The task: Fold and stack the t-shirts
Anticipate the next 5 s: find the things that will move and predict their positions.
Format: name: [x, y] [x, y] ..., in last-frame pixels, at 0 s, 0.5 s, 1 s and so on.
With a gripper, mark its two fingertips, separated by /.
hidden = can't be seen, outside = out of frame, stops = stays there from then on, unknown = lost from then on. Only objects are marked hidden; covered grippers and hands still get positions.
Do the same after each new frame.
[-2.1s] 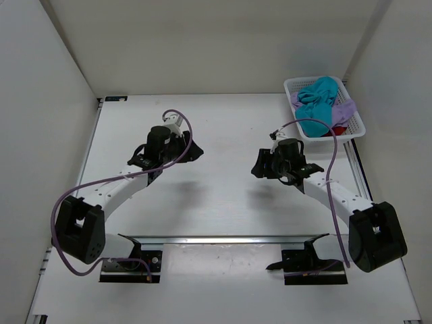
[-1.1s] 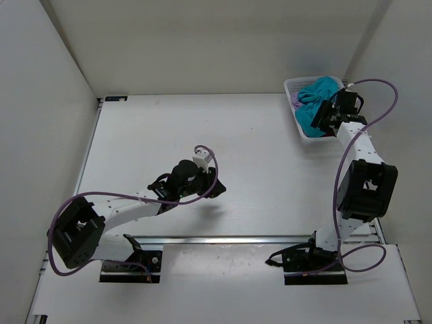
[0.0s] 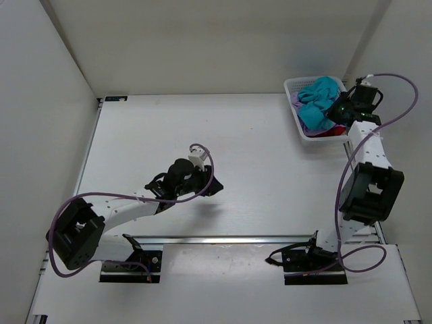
teal t-shirt: [317, 103] [279, 105] [239, 156] [233, 191] [235, 190] [235, 189] [234, 188] [230, 180] [226, 183] stops
robot's left gripper: [218, 185]/[223, 186] [199, 168]/[204, 168] [174, 165]/[179, 163] [185, 181]/[190, 180] [176, 201]/[187, 200] [179, 201]/[184, 200] [191, 196]/[191, 196] [180, 153]/[182, 153] [161, 185]/[169, 184] [146, 195]/[151, 191] [157, 192]/[159, 191]
robot's right gripper: [324, 111]/[325, 112] [270, 47]/[271, 47] [267, 96]/[268, 95] [251, 132]/[257, 133] [232, 218]/[244, 212] [232, 213]/[241, 208] [244, 200]/[246, 200] [275, 196]/[276, 197] [271, 198]/[273, 198] [275, 201]/[276, 201] [271, 201]/[273, 201]

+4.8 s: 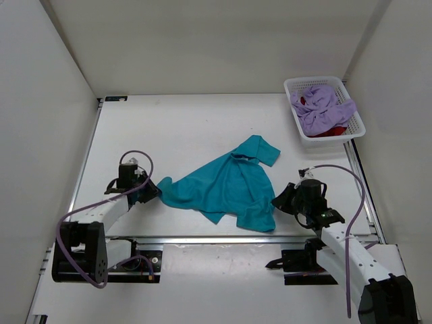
teal t-shirt: [225, 186] [225, 186] [225, 187] [225, 187] [218, 174] [209, 142] [228, 129] [229, 133] [254, 73] [269, 110] [272, 112]
robot's left gripper: [156, 194]/[160, 191] [156, 189]/[156, 189] [154, 181]/[154, 181] [163, 187]/[163, 187] [166, 164]/[166, 164] [128, 75]/[128, 75] [130, 81]/[130, 81] [148, 82]/[148, 82] [106, 46]/[106, 46] [208, 145]/[215, 143] [250, 124]/[256, 121]
robot's right gripper: [272, 201]/[274, 202] [267, 200]/[276, 203] [266, 215]/[276, 217] [270, 228]/[279, 231] [271, 197]/[273, 197] [293, 87]/[296, 87] [301, 62]/[303, 62] [287, 54]/[288, 55] [318, 23]/[319, 23] [289, 124]/[290, 124] [291, 135]/[292, 135]

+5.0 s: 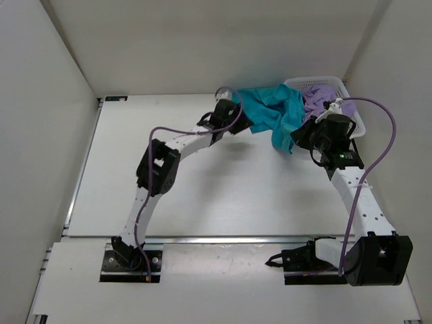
teal t-shirt: [272, 112] [271, 113] [267, 115] [263, 117] [261, 121] [249, 133] [220, 137] [225, 152] [219, 137] [215, 93] [206, 117]
robot's left gripper: [247, 128]/[253, 125] [246, 129]/[253, 126] [250, 126]/[254, 125] [251, 127]/[253, 127] [244, 128]/[244, 128] [218, 105]/[218, 105] [141, 97]/[141, 97] [128, 85]/[128, 85] [142, 93]/[142, 93] [128, 41]/[128, 41] [134, 121]/[134, 121]
robot's right gripper: [291, 133]/[293, 134] [288, 139]/[290, 139] [286, 144]/[288, 145] [285, 146]/[287, 147] [286, 154]/[287, 154] [285, 171]/[286, 171] [292, 149]/[294, 150] [324, 89]/[327, 89] [277, 85]/[279, 85] [308, 27]/[310, 27] [281, 136]/[282, 136]

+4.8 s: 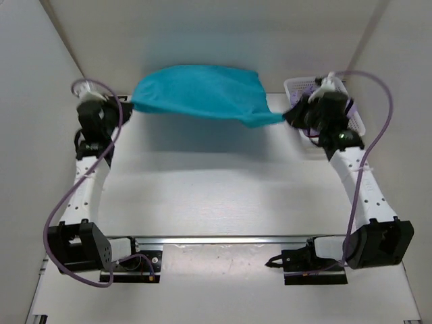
teal t-shirt: [203, 93] [212, 154] [209, 159] [208, 158] [207, 154] [206, 153] [206, 153] [206, 154] [206, 159] [206, 163] [206, 163]
robot's left gripper: [131, 104]/[131, 104] [140, 175]/[140, 175] [137, 185]/[137, 185] [136, 175]/[136, 175] [136, 175]/[136, 175] [153, 163]/[157, 159] [174, 177]/[177, 175] [172, 181]/[175, 179] [172, 188]/[177, 186] [204, 189]/[209, 188] [204, 196]/[209, 195]
robot's right gripper: [283, 115]/[285, 115] [276, 198]/[277, 199] [271, 207]/[273, 208] [272, 158]/[273, 159] [263, 139]/[265, 140] [272, 159]/[276, 161] [276, 171]/[283, 175] [281, 181]/[283, 182] [281, 188]/[288, 192] [241, 184]/[247, 185] [234, 179]/[239, 180]

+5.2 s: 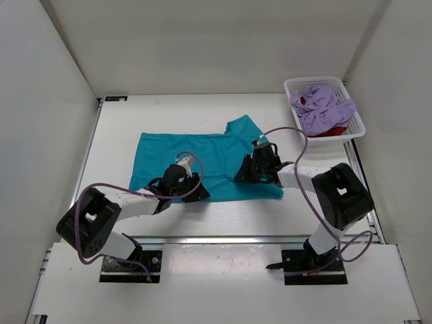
teal t-shirt: [206, 163] [206, 163] [206, 163] [206, 163] [206, 163] [207, 164] [209, 166] [211, 169] [213, 176] stops
robot's left gripper: [204, 195]/[209, 195] [204, 196]/[209, 195] [211, 192]/[217, 191] [236, 199]/[242, 199] [243, 197]/[248, 197] [243, 198]/[248, 198] [236, 201]/[241, 200] [187, 185]/[192, 183] [183, 201]/[188, 199] [166, 150]/[169, 147] [137, 151]/[144, 145]
robot's right gripper: [234, 178]/[237, 179] [224, 155]/[229, 157] [254, 178]/[256, 178] [259, 166]/[263, 168] [260, 167]/[262, 167] [260, 156]/[262, 156] [261, 153]/[266, 154] [256, 197]/[257, 197] [271, 202]/[273, 203] [256, 189]/[259, 189] [251, 194]/[253, 194]

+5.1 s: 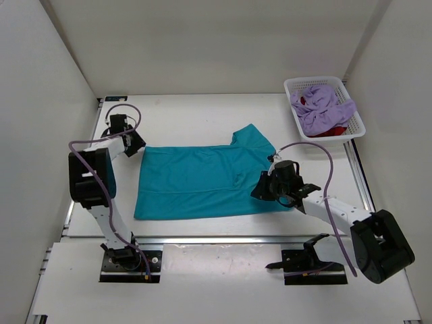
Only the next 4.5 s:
teal t-shirt: [214, 178] [214, 178] [214, 178] [213, 176] [213, 175] [213, 175] [213, 176] [210, 181] [210, 186] [211, 188]
robot's left gripper: [137, 151]/[144, 145] [144, 148]/[148, 146] [145, 148]/[145, 148] [147, 138]/[147, 138] [149, 137]/[149, 137] [149, 136]/[149, 136] [146, 140]/[146, 140] [140, 143]/[140, 143] [135, 162]/[135, 162] [132, 163]/[135, 159]
robot's right gripper: [251, 194]/[253, 194] [246, 195]/[249, 196] [253, 152]/[259, 154] [252, 128]/[259, 129] [249, 122]/[257, 123] [252, 122]/[253, 122] [264, 130]/[266, 130] [271, 154]/[273, 154] [276, 179]/[278, 179] [270, 198]/[275, 198]

